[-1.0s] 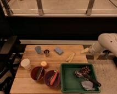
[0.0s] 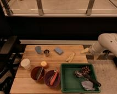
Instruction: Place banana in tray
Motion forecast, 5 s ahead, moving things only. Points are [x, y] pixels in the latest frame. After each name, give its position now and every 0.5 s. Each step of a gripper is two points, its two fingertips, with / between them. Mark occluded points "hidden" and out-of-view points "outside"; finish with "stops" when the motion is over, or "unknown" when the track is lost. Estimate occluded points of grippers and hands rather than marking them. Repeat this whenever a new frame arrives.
peeled yellow banana: [71, 58] [71, 58] [71, 58] [71, 58] [71, 58] [71, 58] [71, 57] [71, 57] [72, 56] [73, 62] [73, 68]
robot's right gripper: [94, 60]/[81, 54] [94, 60]/[81, 55] [93, 60]/[81, 54] [89, 58]/[77, 53] [80, 57]/[69, 53] [75, 57]/[65, 55] [72, 58]/[65, 56] [70, 58]/[69, 58] [74, 57]/[73, 56] [79, 62]/[79, 62] [82, 70]/[76, 70]

